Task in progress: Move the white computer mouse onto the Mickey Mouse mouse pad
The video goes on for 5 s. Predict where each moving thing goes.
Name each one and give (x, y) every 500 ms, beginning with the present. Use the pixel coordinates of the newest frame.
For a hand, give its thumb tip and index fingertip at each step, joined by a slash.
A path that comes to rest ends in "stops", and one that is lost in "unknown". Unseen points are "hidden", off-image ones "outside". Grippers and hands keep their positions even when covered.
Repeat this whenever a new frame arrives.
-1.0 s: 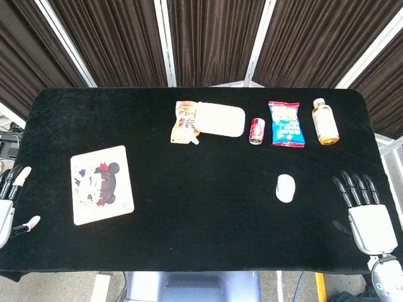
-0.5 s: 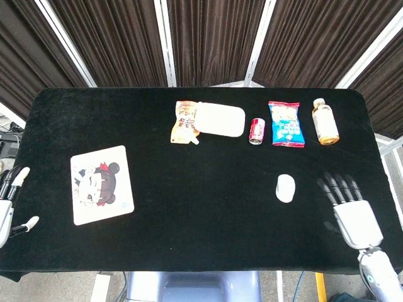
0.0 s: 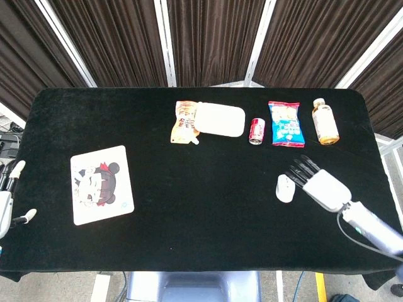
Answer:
white computer mouse: (285, 188) (285, 188) (285, 188) (282, 188) (261, 187) (216, 193) (196, 199) stops
left robot hand: (35, 211)/(24, 162) (35, 208)/(24, 160) (35, 207)/(24, 160) (36, 207)/(25, 160) (36, 208)/(25, 160) (34, 208)/(22, 160) (26, 208)/(11, 159) (31, 209)/(18, 160) (78, 210)/(84, 165) (171, 198)/(184, 187) (203, 203)/(214, 188)
right robot hand: (299, 193)/(286, 173) (283, 194)/(271, 182) (283, 196)/(269, 185) (281, 196)/(265, 187) (265, 196)/(249, 194) (222, 203)/(206, 208) (201, 209)/(184, 215) (210, 209)/(190, 201) (309, 205)/(297, 166) (334, 213)/(343, 169) (341, 208)/(351, 164)

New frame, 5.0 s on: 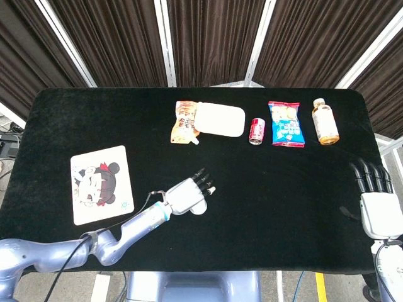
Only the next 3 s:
white computer mouse: (195, 200) (196, 201) (182, 199) (138, 191) (98, 190) (101, 196) (101, 197)
left robot hand: (203, 203)/(214, 188) (194, 209)/(216, 200) (180, 209)/(202, 204) (135, 202)/(156, 203) (94, 202)/(115, 203) (96, 206)/(126, 206) (99, 190)/(122, 176)
right robot hand: (341, 208)/(351, 164) (345, 206)/(357, 162) (344, 206)/(356, 162) (340, 206)/(349, 163) (336, 205)/(344, 162) stops

